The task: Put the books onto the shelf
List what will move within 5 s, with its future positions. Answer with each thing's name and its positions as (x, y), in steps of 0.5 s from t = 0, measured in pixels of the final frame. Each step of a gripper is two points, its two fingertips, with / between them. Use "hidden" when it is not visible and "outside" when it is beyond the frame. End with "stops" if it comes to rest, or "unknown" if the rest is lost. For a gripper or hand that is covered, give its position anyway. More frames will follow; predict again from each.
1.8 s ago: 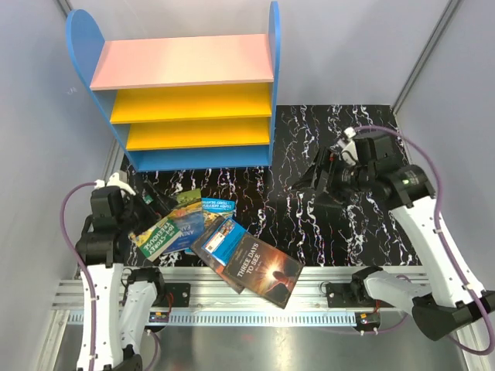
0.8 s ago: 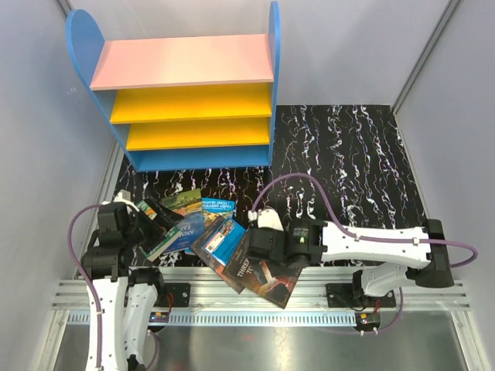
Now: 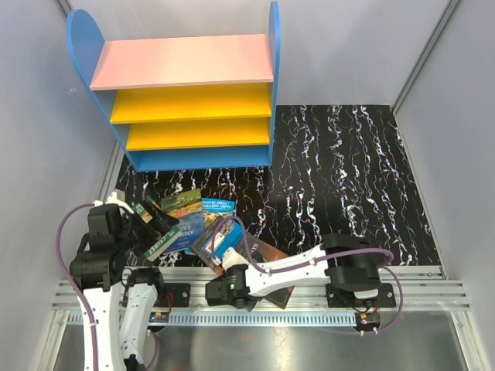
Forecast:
black book Three Days to See: (263, 270) (268, 266) (264, 244) (229, 130) (229, 29) (212, 34) (228, 53) (220, 35) (240, 44) (257, 35) (267, 33)
robot's left gripper: (157, 238)/(177, 220) (154, 241)/(175, 223) (154, 241)/(175, 223) (155, 235)/(175, 217) (155, 225)/(175, 207) (156, 230)/(176, 213) (157, 230)/(177, 213) (155, 224)/(174, 207) (156, 227)/(176, 211) (157, 230)/(176, 213) (156, 237)/(175, 220)
robot's right gripper: (258, 294)/(276, 273) (274, 277)/(276, 275) (269, 269)/(270, 268) (247, 159)/(248, 158) (239, 44)/(241, 45) (196, 38)/(196, 40) (216, 59)/(217, 60) (207, 51)/(208, 52) (235, 68)/(236, 69) (251, 47)/(253, 47) (269, 45)/(271, 45)

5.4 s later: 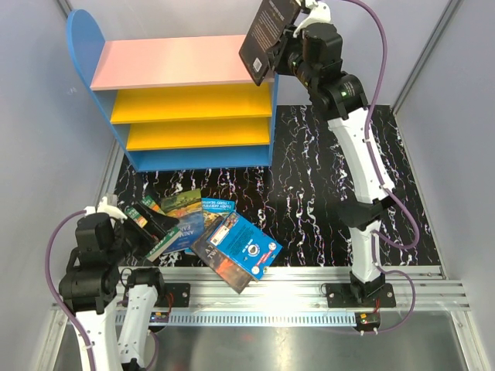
thick blue book with yellow spine: (244, 245) (244, 245) (244, 245) (244, 245) (244, 245) (244, 245) (244, 245) (244, 245) (244, 246) (247, 249) (256, 246)
robot's left gripper: (159, 238)/(177, 220) (159, 236)/(177, 218) (159, 236)/(177, 219) (158, 238)/(176, 220) (158, 238)/(177, 220) (158, 233)/(177, 215) (164, 236)/(181, 218) (184, 257)/(202, 239) (218, 255)/(243, 242) (223, 263)/(246, 250) (229, 255)/(251, 244)
robot's right gripper: (268, 51)/(273, 52) (272, 49)/(273, 49) (267, 39)/(268, 39) (258, 38)/(271, 38) (257, 36)/(283, 35) (309, 47)/(347, 52) (289, 137)/(317, 137) (262, 225)/(283, 228) (256, 233)/(277, 237) (246, 243)/(261, 249) (264, 241)/(269, 242)

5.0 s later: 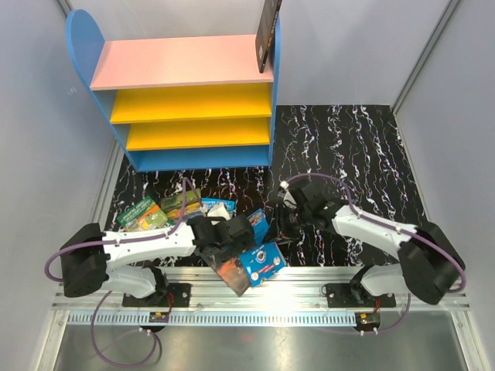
thick blue book with yellow spine: (255, 247) (263, 226) (271, 215) (275, 214) (276, 224) (270, 252) (266, 255) (264, 248) (259, 239) (249, 212) (244, 167)
robot's left gripper: (229, 256)/(252, 245) (205, 217)/(234, 211) (213, 212)/(243, 228) (229, 234)/(255, 255) (218, 224)/(244, 248) (219, 226)/(244, 251) (208, 207)/(242, 232) (189, 170)/(203, 198) (209, 172)/(243, 213) (183, 142)/(219, 184) (192, 160)/(220, 205)
robot's right gripper: (263, 242)/(268, 244) (270, 214)/(275, 216) (279, 212)/(282, 217) (288, 198)/(290, 203) (289, 210)/(292, 215) (277, 247)/(281, 252) (264, 230)/(268, 235) (259, 231)/(264, 236) (256, 222)/(260, 229) (255, 204)/(258, 211) (251, 157)/(253, 165)

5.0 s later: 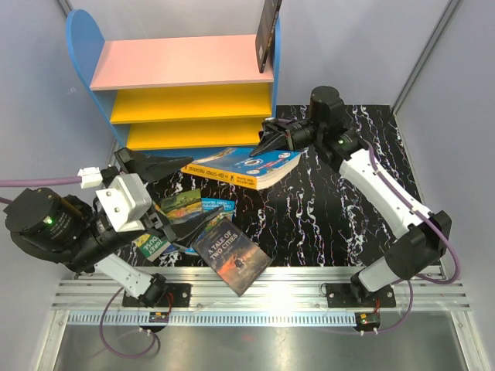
thick blue book with yellow spine: (244, 166) (243, 184) (239, 189) (235, 187) (232, 191) (232, 146) (249, 84) (249, 36) (223, 16) (239, 15) (249, 22)
robot's left gripper: (192, 159)/(220, 204) (217, 187)/(233, 242) (255, 201)/(269, 250) (251, 175)/(263, 197) (241, 170)/(257, 192) (239, 135)/(259, 148) (226, 60)/(251, 62) (232, 7)/(255, 5) outside (233, 4)/(251, 1) (235, 5)/(252, 1)
robot's right gripper: (251, 158)/(253, 165) (250, 168)/(250, 174) (249, 177)/(249, 182) (247, 182)/(247, 187) (282, 122)/(282, 159) (305, 103)/(313, 125) (323, 170)/(345, 183) (322, 182)/(346, 194) (317, 185)/(341, 198) (322, 184)/(348, 197) (322, 183)/(348, 196)

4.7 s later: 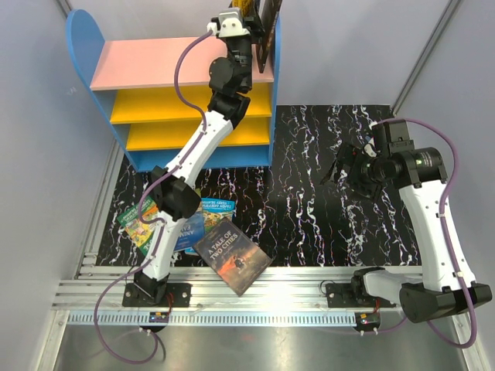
black book Three Days to See: (268, 31) (268, 31) (268, 31) (268, 31) (268, 31) (268, 31) (267, 32) (266, 32) (265, 32) (261, 33) (256, 33)
thick blue book with yellow spine: (247, 21) (250, 23) (251, 25) (253, 27) (255, 28) (257, 30) (258, 32) (257, 32) (255, 33) (249, 34) (242, 36)
robot's left gripper: (232, 2)/outside (240, 6)/(257, 2) (232, 2)/outside outside (264, 2)/outside (258, 13)/(292, 9) outside (173, 98)/(203, 80) (183, 212)/(208, 194) (201, 260)/(226, 244) (215, 268)/(237, 252)
robot's right gripper: (323, 184)/(348, 197) (322, 183)/(348, 196) (321, 185)/(347, 198) (322, 188)/(347, 201) (324, 189)/(349, 203) (324, 192)/(349, 206) (329, 193)/(356, 206) (320, 188)/(343, 200) (278, 188)/(298, 201) (259, 217)/(278, 229) (253, 229)/(271, 239)

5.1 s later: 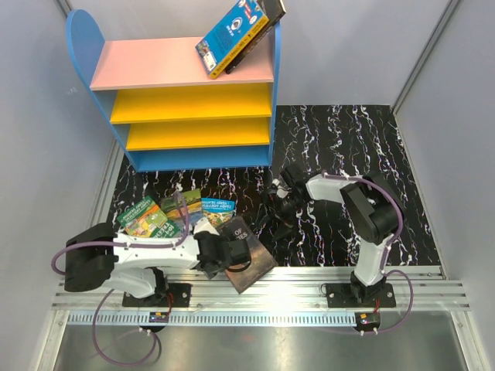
black book Three Days to See: (252, 33) (248, 34) (243, 38) (239, 45) (234, 53) (232, 56) (232, 56) (232, 56) (232, 56) (224, 56) (212, 57)
thick blue book with yellow spine: (233, 36) (182, 49) (164, 53) (159, 53) (154, 54) (152, 54) (152, 54) (152, 54) (152, 54) (144, 54) (131, 54)
blue, pink and yellow bookshelf: (184, 99) (184, 99) (184, 99) (184, 99) (184, 99) (184, 99) (184, 99) (184, 99) (184, 99) (177, 99) (166, 100)
robot's left gripper: (217, 265)/(239, 249) (165, 113)/(196, 94) (131, 67)/(160, 45) (108, 53)/(134, 29) (104, 33)/(123, 6) (107, 55)/(128, 31) (141, 55)/(166, 38) (123, 66)/(152, 54) (83, 60)/(83, 60) (64, 27)/(64, 27) (35, 29)/(42, 21)
robot's right gripper: (254, 229)/(272, 239) (256, 113)/(272, 119) (275, 67)/(291, 81) (236, 83)/(253, 94) (244, 113)/(262, 123) (246, 114)/(265, 122) (253, 126)/(272, 133) (261, 138)/(280, 144) (254, 144)/(272, 152) (251, 144)/(269, 152) (247, 145)/(266, 154)

